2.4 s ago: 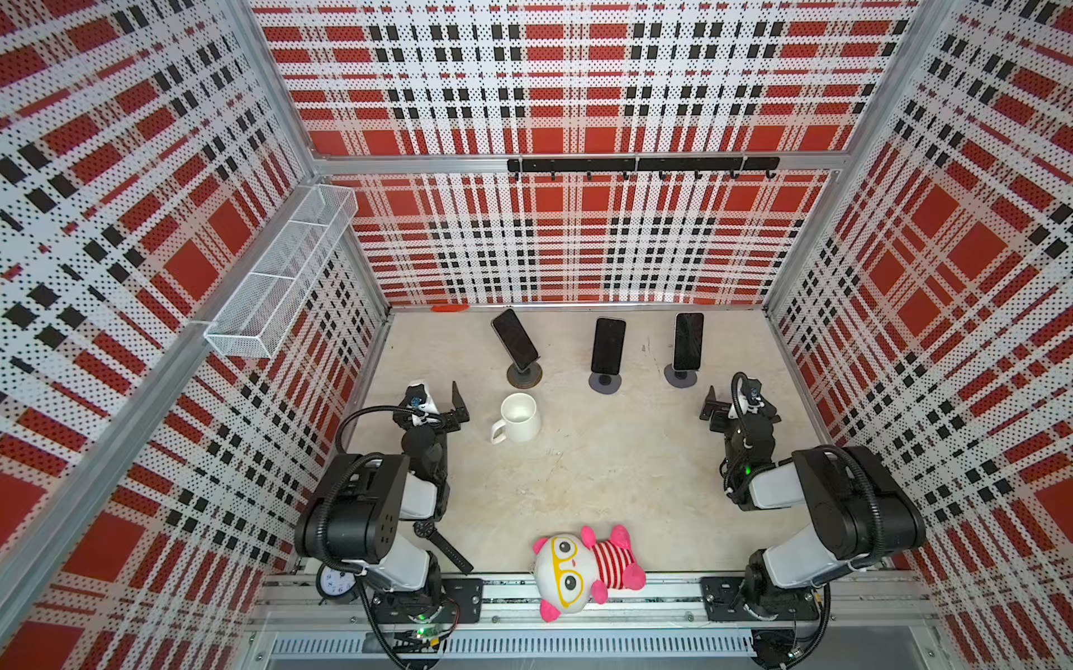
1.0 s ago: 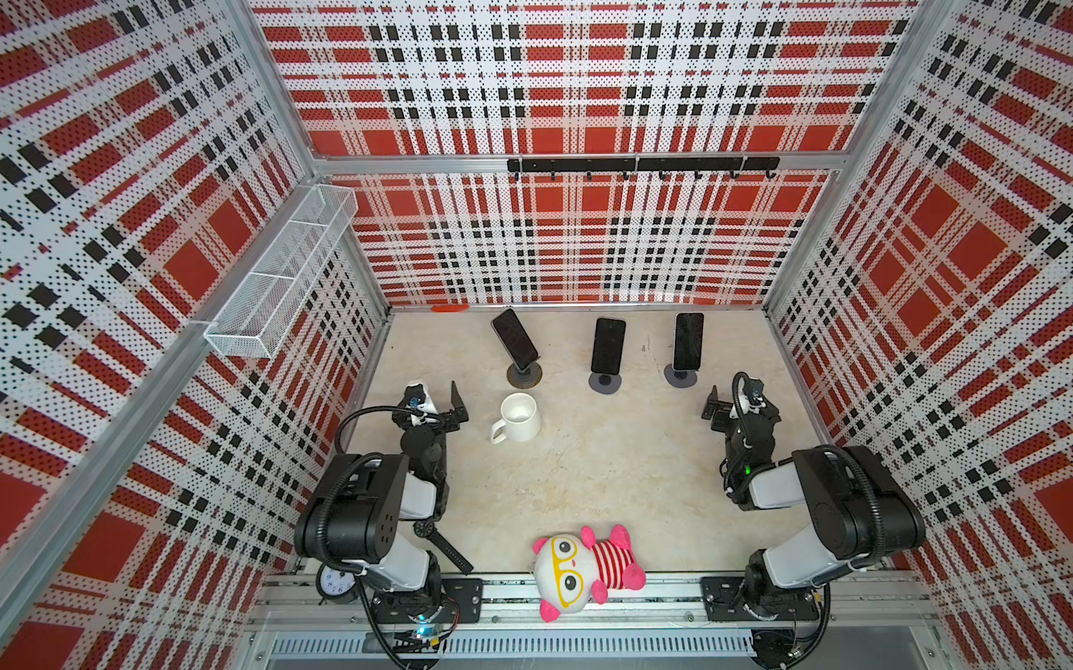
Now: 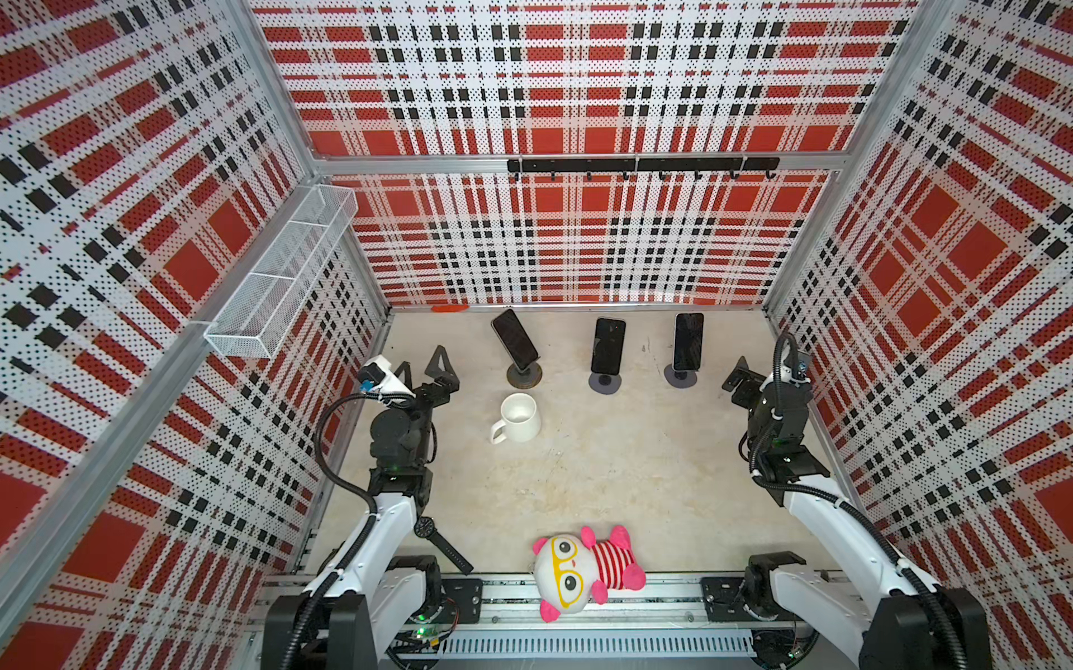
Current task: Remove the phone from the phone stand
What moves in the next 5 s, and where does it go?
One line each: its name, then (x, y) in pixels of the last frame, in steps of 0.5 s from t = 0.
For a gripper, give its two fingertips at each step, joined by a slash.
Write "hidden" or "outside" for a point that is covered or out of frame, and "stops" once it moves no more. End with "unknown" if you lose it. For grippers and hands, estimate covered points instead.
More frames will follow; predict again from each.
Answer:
robot's left gripper: (408, 362)/(443, 347) (481, 365)/(519, 359) (491, 366)/(533, 364) (489, 395)/(530, 396) (478, 396)/(521, 396) stops
robot's right gripper: (742, 359)/(788, 378) (716, 375)/(757, 391) (617, 366)/(656, 370) (601, 323)/(641, 331) (599, 306)/(639, 312) (599, 312)/(638, 318) (594, 320)/(630, 326) (595, 335)/(627, 340) (597, 329)/(624, 333) (597, 329)/(625, 333) (600, 321)/(628, 324)

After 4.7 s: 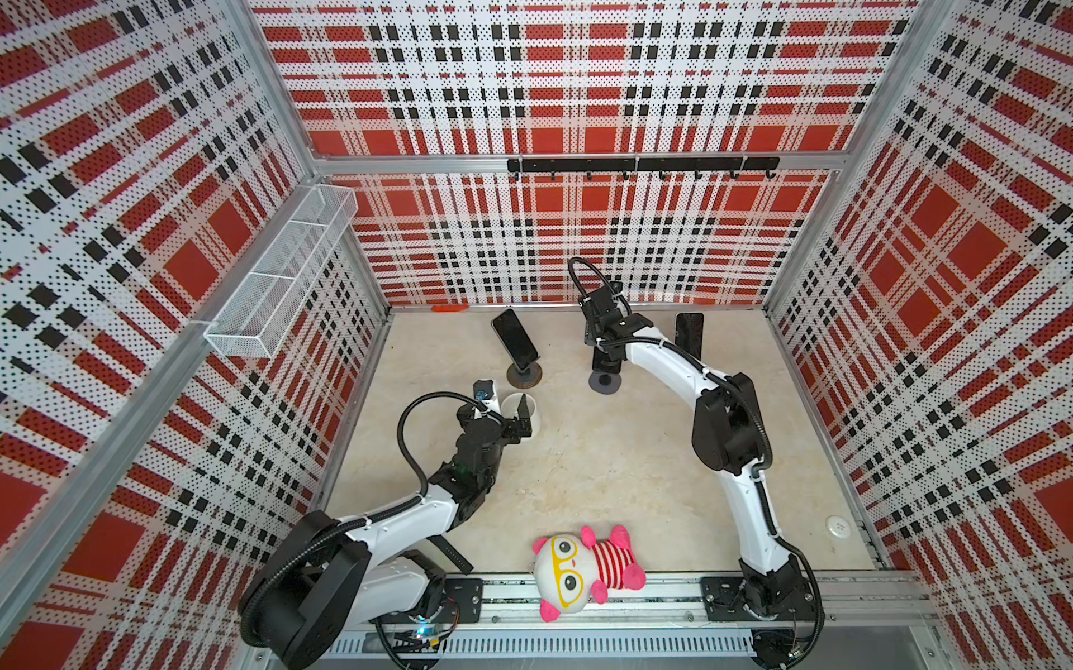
black smartphone: (609, 345) (612, 338) (616, 336) (628, 364) (641, 399) (655, 435) (662, 453) (669, 465) (674, 476) stops
robot's right gripper: (597, 327)/(626, 331) (600, 319)/(629, 323) (604, 311)/(634, 315) (613, 336)/(645, 339) (619, 375)/(651, 376) (635, 427)/(666, 426) (649, 447)/(681, 444) (653, 467)/(683, 462) stops

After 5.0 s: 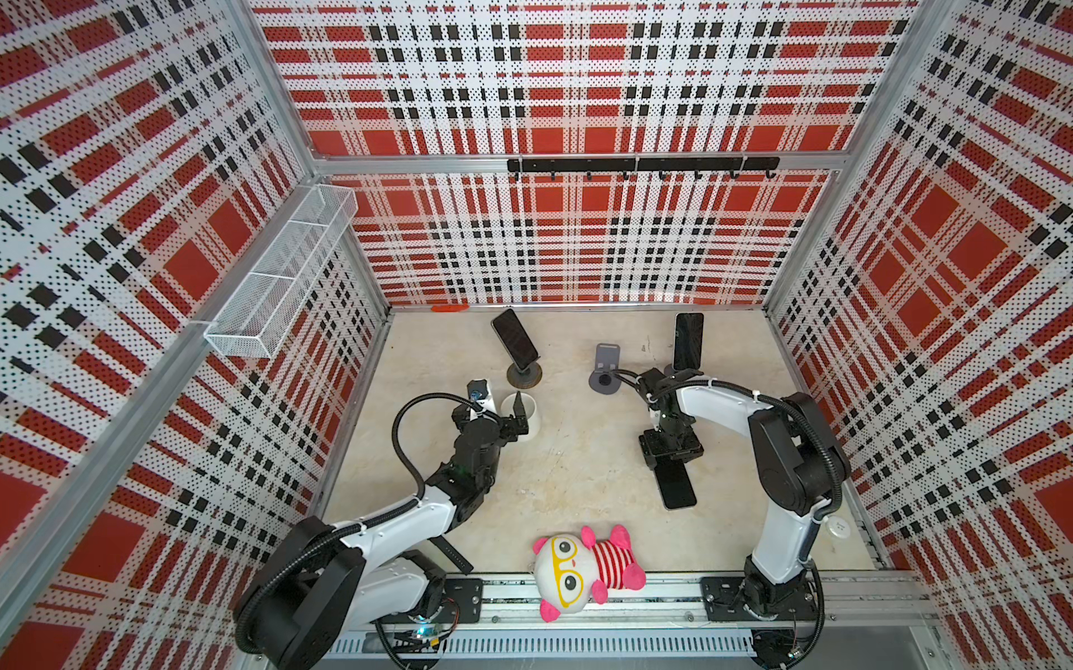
grey phone stand: (605, 368) (605, 368) (605, 368) (605, 368) (605, 368) (605, 368) (605, 368) (605, 370) (615, 380) (659, 406) (718, 431)
robot's right gripper: (652, 467)/(684, 461) (644, 439)/(681, 436) (651, 374)/(689, 375) (642, 367)/(681, 373) (605, 352)/(641, 359) (589, 348)/(625, 356) (593, 351)/(618, 356) (595, 353)/(618, 357) (602, 361)/(623, 364) (650, 388)/(672, 392) (714, 409)/(737, 420)

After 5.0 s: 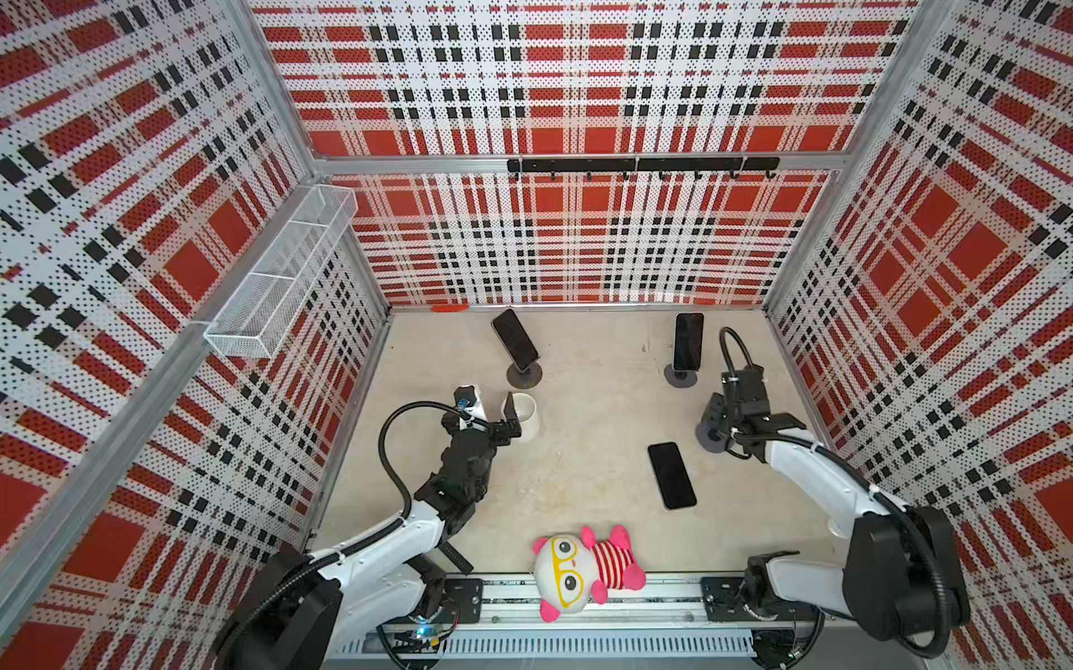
robot's right gripper: (710, 407)/(733, 417) (714, 417)/(741, 430) (722, 389)/(758, 402) (700, 352)/(738, 358) (680, 325)/(719, 327) (676, 319)/(714, 319) (669, 324)/(703, 324) (670, 327)/(699, 327) (673, 327)/(700, 327) (676, 328)/(704, 329) (681, 317)/(710, 319)

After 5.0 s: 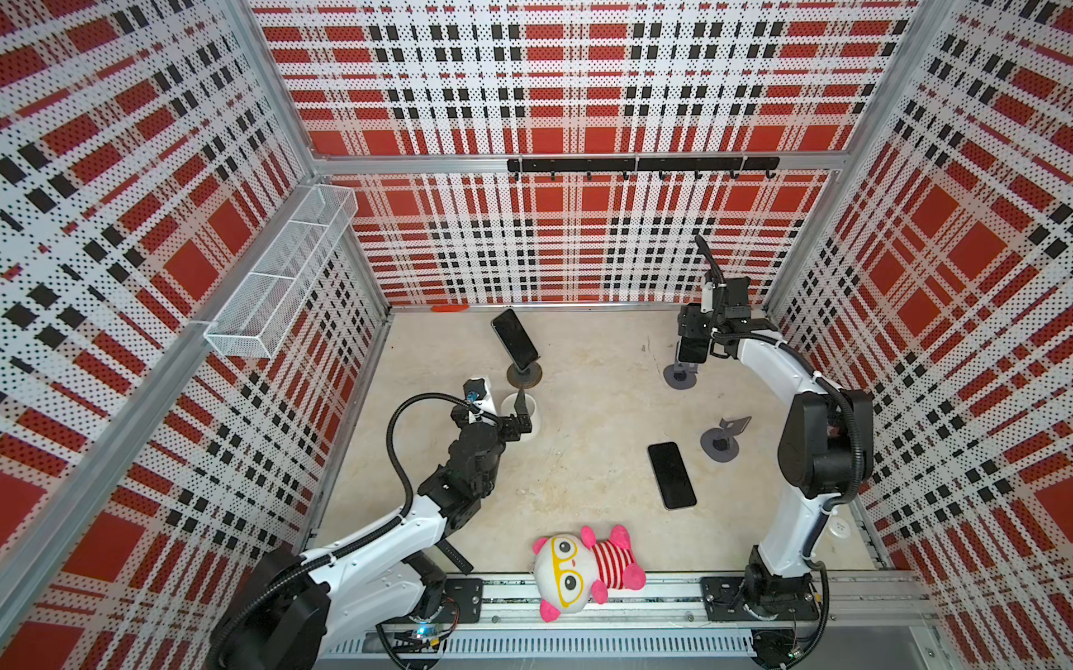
black smartphone: (694, 335) (716, 345) (718, 364) (705, 381) (688, 396) (655, 420) (634, 457) (632, 484) stops
robot's right gripper: (681, 317)/(710, 319) (695, 322)/(726, 323) (704, 347)/(734, 349) (681, 366)/(711, 365) (670, 379)/(699, 378) (634, 405)/(662, 401) (611, 442)/(640, 436) (610, 471)/(641, 465) stops

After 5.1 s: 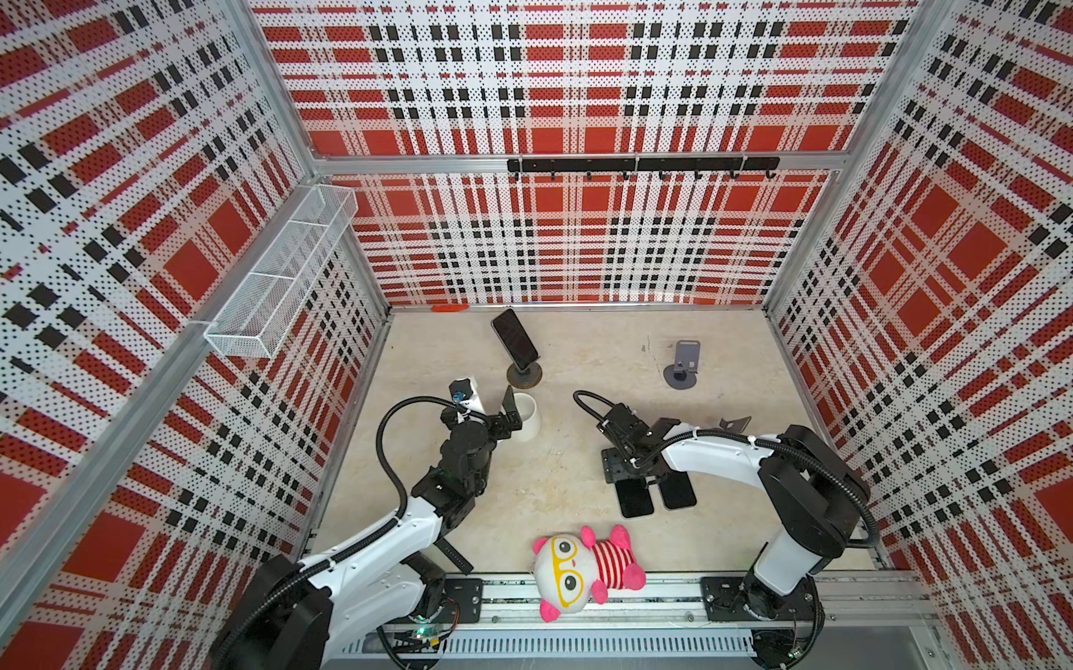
grey phone stand: (724, 439) (724, 439) (724, 439) (724, 439) (724, 439) (734, 440) (759, 443) (777, 443) stops
robot's left gripper: (466, 394)/(510, 388) (466, 395)/(510, 388) (468, 394)/(511, 388) (472, 396)/(515, 391) (473, 397)/(516, 392) (474, 397)/(517, 392) (473, 396)/(516, 391) (472, 395)/(515, 390) (471, 389)/(513, 381) (433, 380)/(464, 353) (432, 366)/(464, 340)
robot's right gripper: (609, 470)/(642, 465) (608, 459)/(643, 455) (642, 419)/(679, 420) (728, 399)/(765, 413) (735, 421)/(767, 437) (738, 426)/(757, 437) (777, 419)/(779, 421) (798, 427)/(801, 430) (791, 413)/(815, 434) (780, 364)/(821, 387) (659, 355)/(693, 357)

